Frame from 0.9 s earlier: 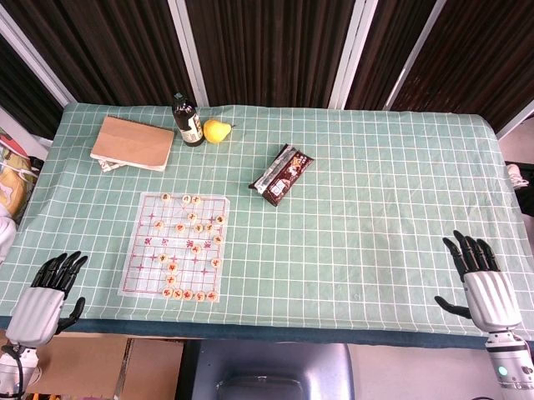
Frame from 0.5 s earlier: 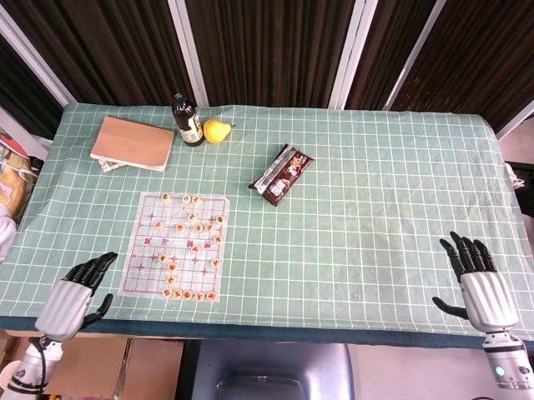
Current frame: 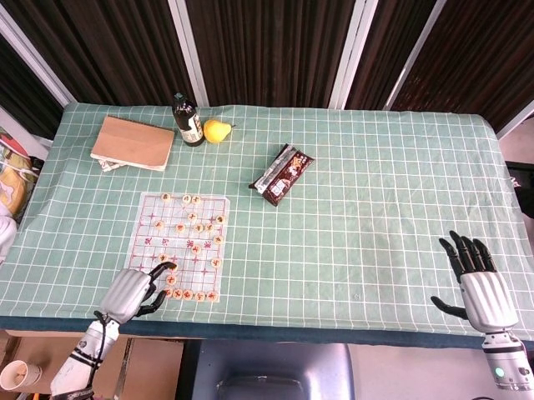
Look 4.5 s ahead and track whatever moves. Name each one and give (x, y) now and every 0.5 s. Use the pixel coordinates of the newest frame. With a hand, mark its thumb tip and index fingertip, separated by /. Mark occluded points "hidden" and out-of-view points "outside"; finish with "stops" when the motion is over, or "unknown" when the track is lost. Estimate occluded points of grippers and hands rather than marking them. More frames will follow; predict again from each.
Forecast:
round wooden Chinese chess piece with red character: (212, 296) (212, 296) (212, 296) (212, 298) (211, 299) (211, 297) (213, 286) stops
left robot hand: (165, 292)/(176, 266) (203, 302)/(213, 282) (205, 306)/(214, 288) (208, 307)/(214, 292) (208, 306)/(214, 293) (209, 304)/(214, 292) (211, 292)/(216, 280) (213, 287)/(217, 275) (212, 289)/(217, 277) (214, 291)/(221, 275)

